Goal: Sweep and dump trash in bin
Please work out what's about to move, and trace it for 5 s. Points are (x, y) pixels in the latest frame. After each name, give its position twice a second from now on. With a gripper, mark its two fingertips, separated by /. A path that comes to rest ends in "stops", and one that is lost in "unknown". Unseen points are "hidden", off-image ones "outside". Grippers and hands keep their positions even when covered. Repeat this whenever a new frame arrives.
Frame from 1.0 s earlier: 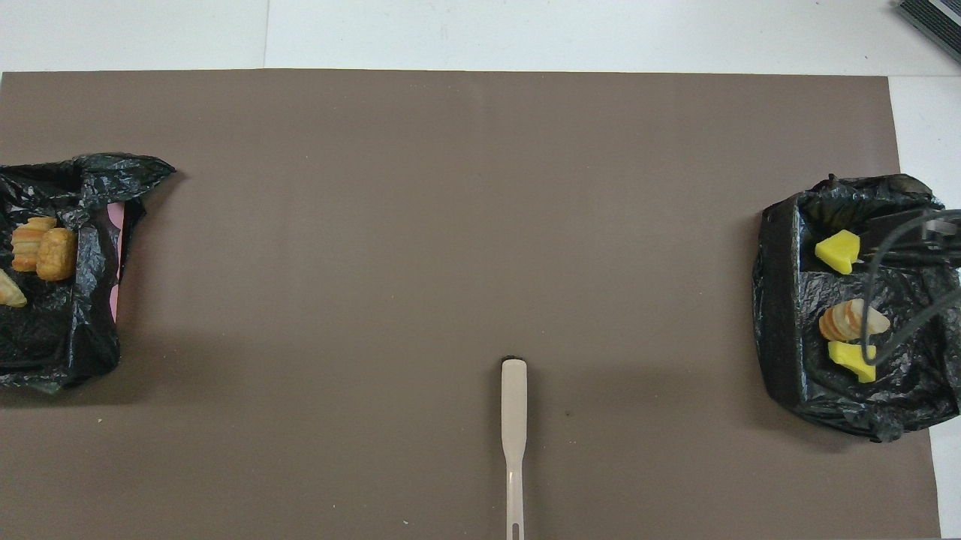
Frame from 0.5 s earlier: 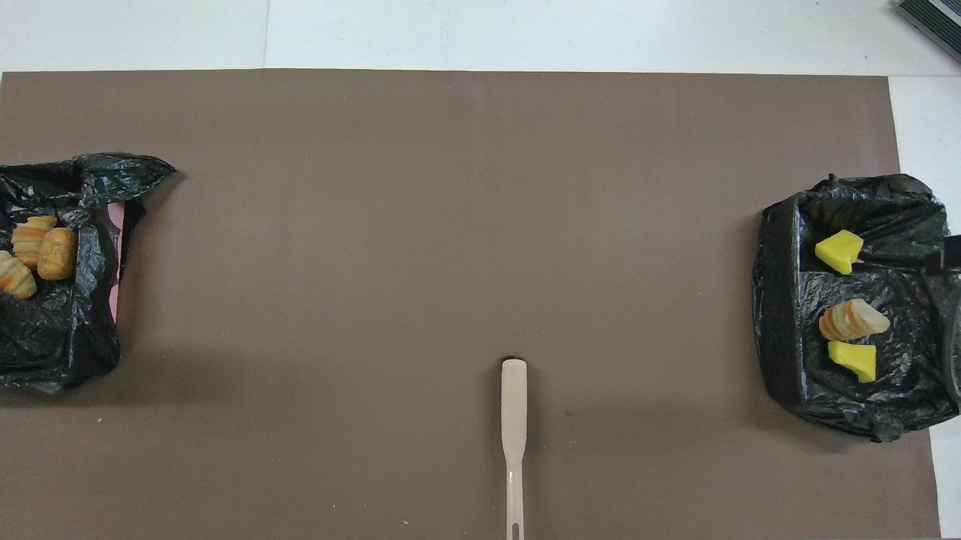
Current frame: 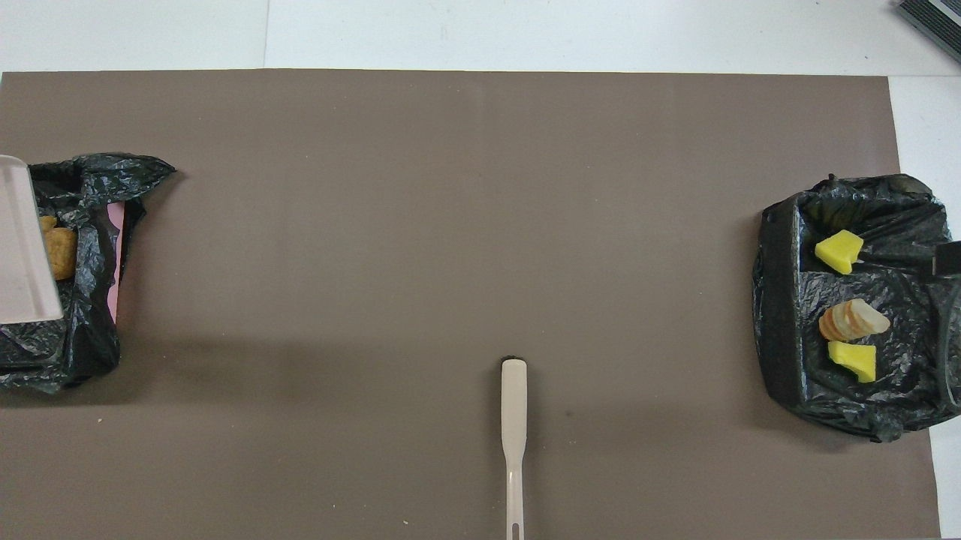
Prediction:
pale pink dustpan: (0, 249) (81, 228) (173, 216) (283, 207) (398, 206) (440, 208) (484, 213) (499, 231) stops
robot's left gripper: outside outside (123, 304)/(97, 294) (280, 305)/(254, 302) (407, 306)/(382, 305) (488, 291)/(468, 292) (506, 301)/(486, 301) (516, 300)/(477, 301) (455, 241)/(394, 253) (324, 196)/(260, 206) (192, 210)/(121, 213)
robot's right gripper: outside/(935, 266) outside/(927, 266) outside/(924, 266) outside/(924, 266) outside/(924, 266) outside/(924, 266) outside/(924, 266) outside/(904, 267) stops

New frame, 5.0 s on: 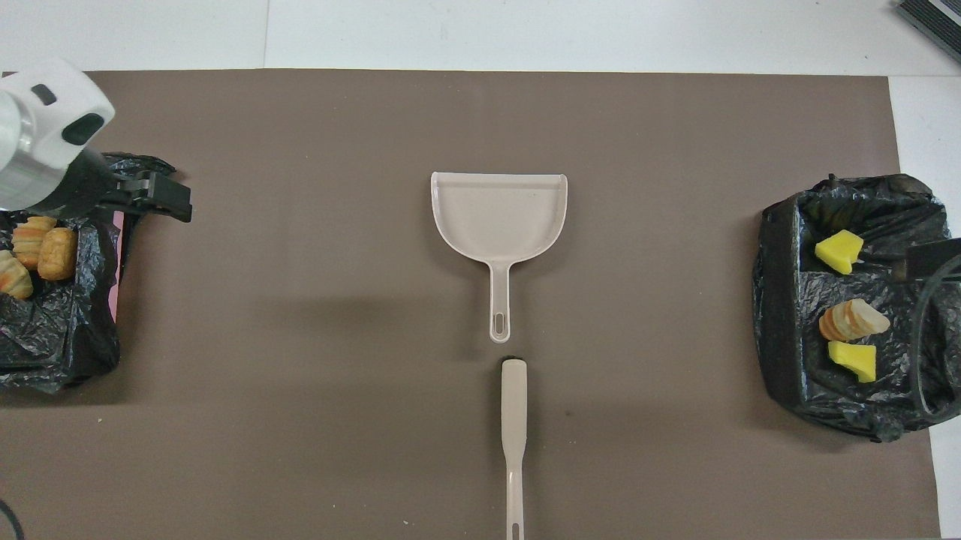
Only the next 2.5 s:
robot's left gripper: (187, 211)/(116, 213) (120, 243)/(41, 239) (101, 265)/(19, 258) (92, 264)/(9, 257) stops

